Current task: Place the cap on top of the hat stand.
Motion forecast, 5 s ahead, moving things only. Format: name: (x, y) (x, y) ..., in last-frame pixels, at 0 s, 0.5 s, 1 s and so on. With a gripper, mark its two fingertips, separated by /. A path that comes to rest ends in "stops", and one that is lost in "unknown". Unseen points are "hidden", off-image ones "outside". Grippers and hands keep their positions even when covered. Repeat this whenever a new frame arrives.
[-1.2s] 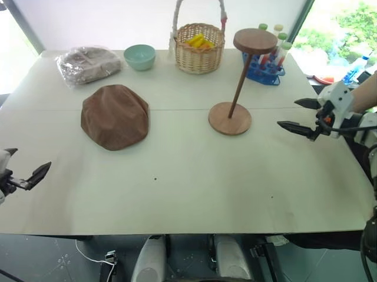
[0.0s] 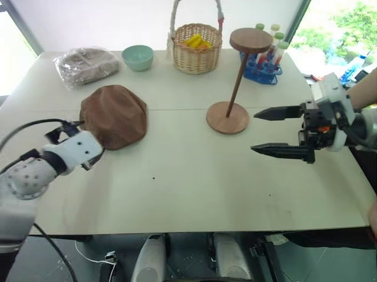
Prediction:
brown flat cap: (114, 117) (114, 116) (113, 112) (110, 109) (108, 102) (110, 73) (161, 44) (243, 26) (248, 47) (248, 57) (246, 58)
left gripper: (85, 122)/(105, 149) (115, 122)/(118, 142) (122, 119)/(121, 133) (113, 114)/(113, 123) (104, 107)/(106, 113) (96, 73)/(99, 78) (136, 40)/(137, 46) (209, 22)/(207, 31) (217, 43)/(216, 56) (213, 50)/(213, 80) (173, 56)/(176, 87)
right gripper: (253, 116)/(250, 148) (251, 109)/(244, 141) (247, 104)/(240, 137) (247, 98)/(238, 131) (249, 97)/(239, 129) (271, 87)/(257, 116) (303, 71)/(284, 98) (333, 56)/(308, 81) (329, 61)/(304, 84) (306, 77)/(283, 104) (275, 74)/(251, 110)

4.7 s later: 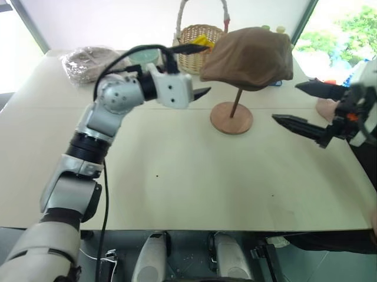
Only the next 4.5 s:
brown flat cap: (249, 58) (245, 58) (242, 58) (246, 54) (244, 51) (249, 40) (249, 52) (247, 58) (246, 64) (247, 66)
left gripper: (210, 47)/(211, 88) (148, 61)/(152, 87) (138, 62)/(143, 82) (138, 57)/(144, 77) (135, 52)/(143, 71) (133, 45)/(142, 65) (133, 43)/(143, 62) (132, 43)/(142, 63) stops
right gripper: (295, 86)/(272, 116) (262, 66)/(237, 106) (233, 67)/(217, 104) (225, 72)/(218, 95) (245, 52)/(240, 67) (262, 35)/(257, 54) (269, 51)/(260, 75) (292, 60)/(275, 90) (314, 69)/(290, 106) (330, 82)/(306, 118)

